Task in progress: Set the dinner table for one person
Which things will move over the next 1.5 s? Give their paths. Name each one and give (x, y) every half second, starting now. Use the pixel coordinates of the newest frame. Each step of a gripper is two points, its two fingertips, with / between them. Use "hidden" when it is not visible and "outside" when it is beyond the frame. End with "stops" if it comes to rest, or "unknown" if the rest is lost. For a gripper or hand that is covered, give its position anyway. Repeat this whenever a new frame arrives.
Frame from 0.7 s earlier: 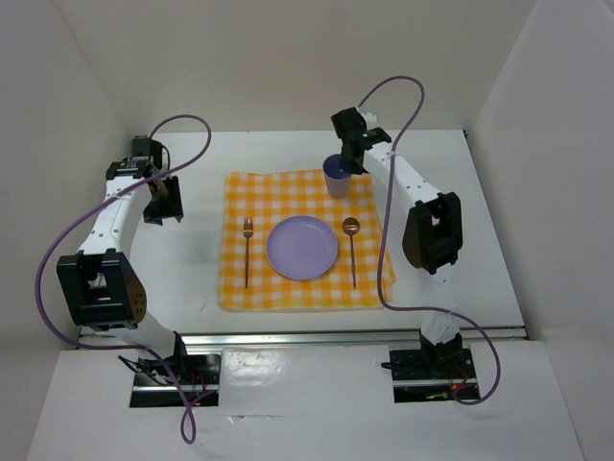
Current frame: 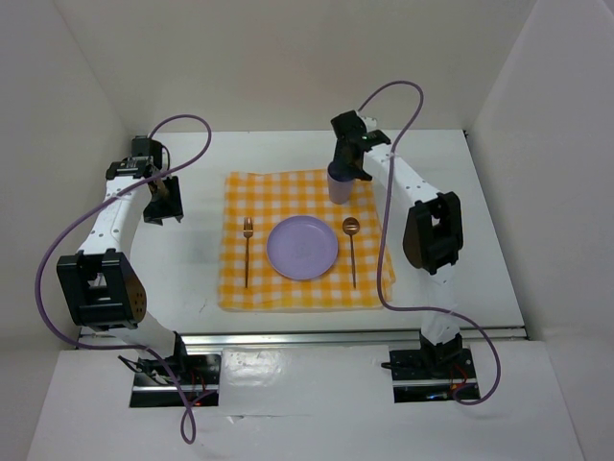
robot's left gripper: (163, 222)/(178, 220) (162, 222)/(178, 220) (153, 222)/(169, 220) (143, 218)/(160, 215)
robot's right gripper: (341, 174)/(361, 178) (373, 119)/(405, 131) (429, 210)/(457, 231) (436, 216)/(464, 240)

